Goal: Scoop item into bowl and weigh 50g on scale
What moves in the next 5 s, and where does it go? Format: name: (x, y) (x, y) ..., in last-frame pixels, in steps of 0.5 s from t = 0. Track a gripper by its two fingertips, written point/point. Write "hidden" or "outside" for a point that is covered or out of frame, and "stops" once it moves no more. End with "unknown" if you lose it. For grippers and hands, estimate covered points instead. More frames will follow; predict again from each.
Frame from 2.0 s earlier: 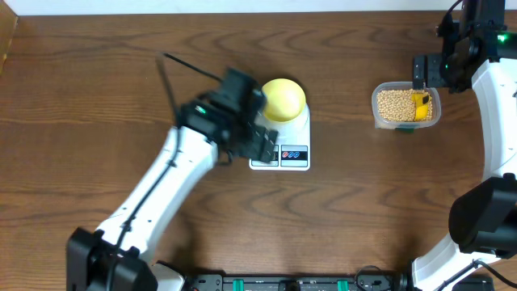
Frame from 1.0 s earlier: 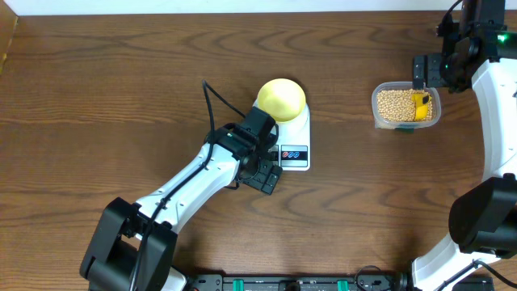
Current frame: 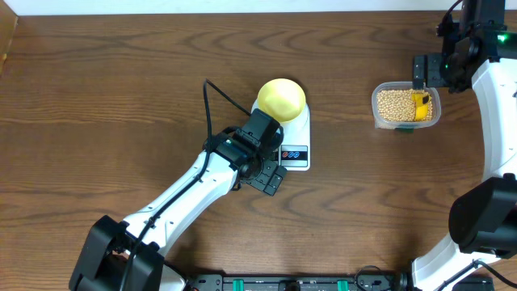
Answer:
robot's right gripper: (417, 78)/(463, 76) (417, 78)/(463, 76) (417, 78)/(463, 76) (417, 77)/(463, 76) (423, 96)/(441, 96) (418, 99)/(435, 100) (423, 96)/(425, 96) (426, 78)/(427, 78) (414, 78)/(439, 77) (412, 82)/(446, 81) (402, 86)/(434, 83)

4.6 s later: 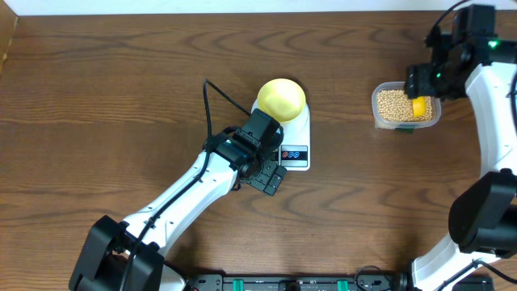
robot's right gripper: (405, 89)/(440, 88) (403, 86)/(433, 83) (413, 88)/(441, 88) (404, 90)/(444, 92) (404, 90)/(429, 92) (407, 88)/(433, 90) (409, 98)/(423, 98) (411, 99)/(426, 99) (410, 94)/(429, 94) (419, 95)/(421, 95) (422, 95)/(422, 95)

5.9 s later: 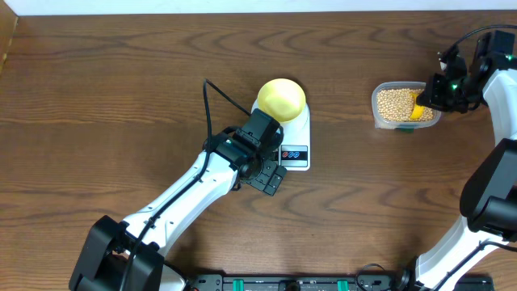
yellow scoop: (418, 104) (417, 105) (412, 104) (409, 103) (413, 104) (417, 103) (421, 99) (423, 101) (424, 105) (421, 99) (419, 90)
robot's right gripper: (418, 101)/(418, 101) (422, 101)/(422, 101) (415, 101)/(415, 101) (413, 101)/(413, 101) (414, 106)/(414, 106) (430, 105)/(430, 105) (438, 101)/(438, 101) (438, 103)/(438, 103) (439, 107)/(439, 107) (437, 102)/(437, 102) (436, 94)/(436, 94)

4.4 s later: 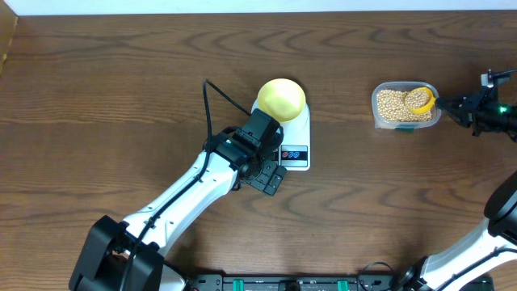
yellow scoop: (422, 100) (419, 91) (417, 83) (390, 80) (357, 77) (318, 81) (299, 88) (289, 87) (283, 88) (284, 86) (288, 76)
robot's right gripper: (437, 102)/(437, 102) (436, 95)/(436, 95) (434, 88)/(434, 88) (414, 83)/(414, 83) (373, 79)/(373, 79) (333, 81)/(333, 81) (311, 87)/(311, 87) (303, 86)/(303, 86) (296, 87)/(296, 87) (297, 84)/(297, 84) (301, 76)/(301, 76)

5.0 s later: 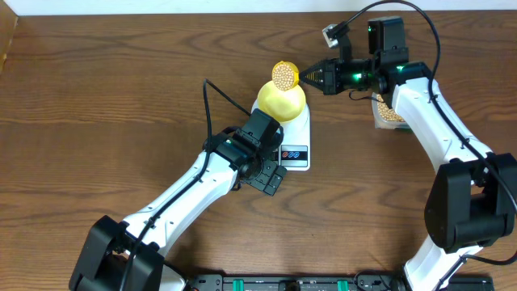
robot's right gripper: (301, 76)/(301, 76) (293, 84)/(293, 84) (296, 84)/(296, 84) stops

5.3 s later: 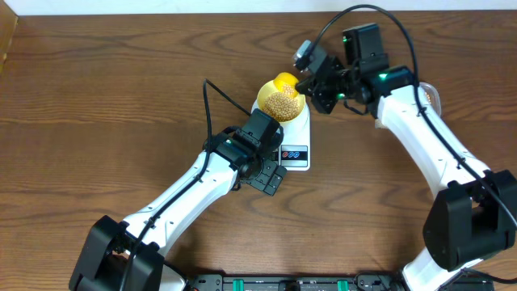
yellow scoop: (288, 85) (286, 86) (284, 87) (281, 85) (281, 83) (280, 80) (281, 76) (283, 72) (299, 65) (365, 71) (418, 88)
robot's right gripper: (297, 88)/(297, 88) (293, 90)/(293, 90) (292, 91)/(292, 91) (290, 89)/(290, 89) (288, 89)/(288, 89) (289, 84)/(289, 84) (286, 75)/(286, 75) (284, 66)/(284, 66) (304, 45)/(304, 45) (389, 52)/(389, 52) (427, 60)/(427, 60)

